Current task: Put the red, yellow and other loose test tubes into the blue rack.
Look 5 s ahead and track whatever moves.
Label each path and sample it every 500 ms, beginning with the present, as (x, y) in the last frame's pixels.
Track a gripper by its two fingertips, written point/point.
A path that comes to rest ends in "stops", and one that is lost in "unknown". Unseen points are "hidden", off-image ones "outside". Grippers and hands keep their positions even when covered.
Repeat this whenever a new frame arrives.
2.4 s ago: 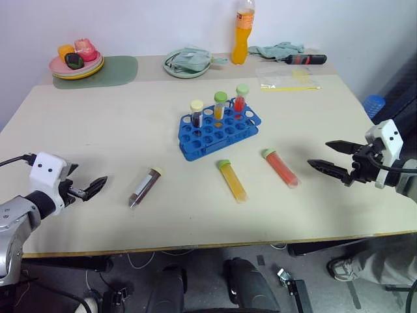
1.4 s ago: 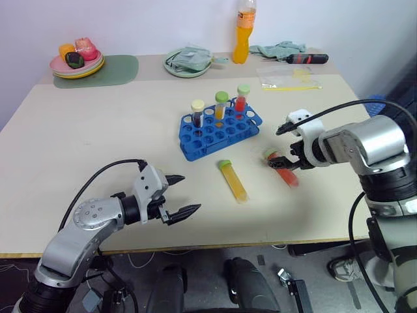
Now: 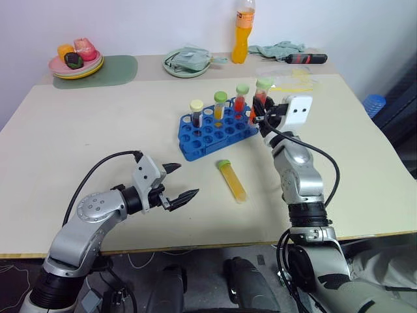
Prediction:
red test tube with green cap: (259, 102) (254, 103) (253, 101) (251, 102) (245, 108) (256, 118) stops
yellow test tube with green cap: (233, 181) (232, 181) (231, 181) (229, 181) (228, 181) (230, 181) (230, 181) (229, 180) (233, 179) (238, 132) (236, 106)
left gripper: (182, 165)/(199, 189) (183, 164)/(201, 188) (184, 162)/(203, 187) (184, 162)/(203, 187) (185, 164)/(203, 189) (169, 163)/(188, 187) (170, 155)/(188, 178) (166, 156)/(185, 179) (163, 164)/(181, 188) (164, 162)/(182, 185) (166, 159)/(185, 182)
right gripper: (253, 96)/(269, 97) (250, 97)/(264, 97) (248, 94)/(262, 95) (247, 96)/(260, 96) (240, 99)/(257, 98) (259, 131)/(284, 122) (227, 160)/(252, 143) (223, 165)/(244, 152) (227, 173)/(241, 163) (231, 131)/(245, 124) (229, 104)/(244, 99)

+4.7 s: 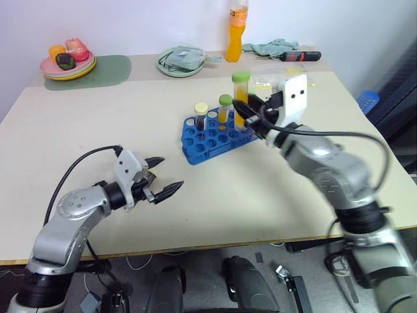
red test tube with green cap: (257, 119) (259, 119) (257, 119) (256, 119) (258, 119) (257, 120) (262, 121) (269, 122) stops
yellow test tube with green cap: (240, 102) (233, 108) (236, 116) (233, 119) (234, 128) (235, 128) (240, 128) (246, 129) stops
dark brown test tube with cream cap: (141, 189) (142, 188) (141, 189) (141, 189) (142, 189) (141, 189) (143, 169) (162, 103) (226, 122) (227, 126) (228, 125)
blue test tube rack: (221, 134) (222, 134) (220, 134) (220, 134) (221, 134) (221, 134) (226, 134) (232, 134) stops
left gripper: (165, 158)/(184, 181) (167, 160)/(186, 182) (166, 162)/(184, 184) (166, 162)/(184, 184) (150, 157)/(171, 176) (136, 170)/(154, 188) (138, 164)/(149, 172) (157, 98)/(172, 104) (219, 118)/(233, 124) (221, 121)/(234, 127) (222, 120)/(235, 126)
right gripper: (233, 101)/(249, 95) (225, 106)/(240, 102) (229, 113)/(244, 111) (227, 117)/(240, 115) (219, 119)/(242, 106) (222, 159)/(235, 131) (215, 193)/(220, 162) (217, 183)/(228, 159) (230, 173)/(245, 156) (233, 172)/(249, 157) (233, 173)/(249, 157)

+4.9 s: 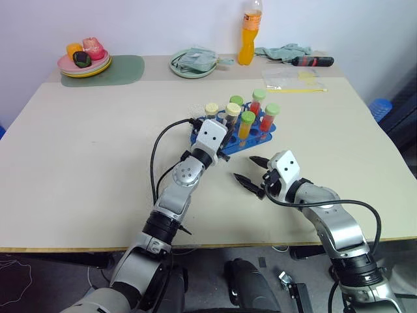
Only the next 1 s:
dark brown test tube with cream cap: (229, 125) (227, 126) (220, 137)
left gripper: (222, 120)/(235, 126) (221, 121)/(235, 126) (207, 121)/(236, 136)

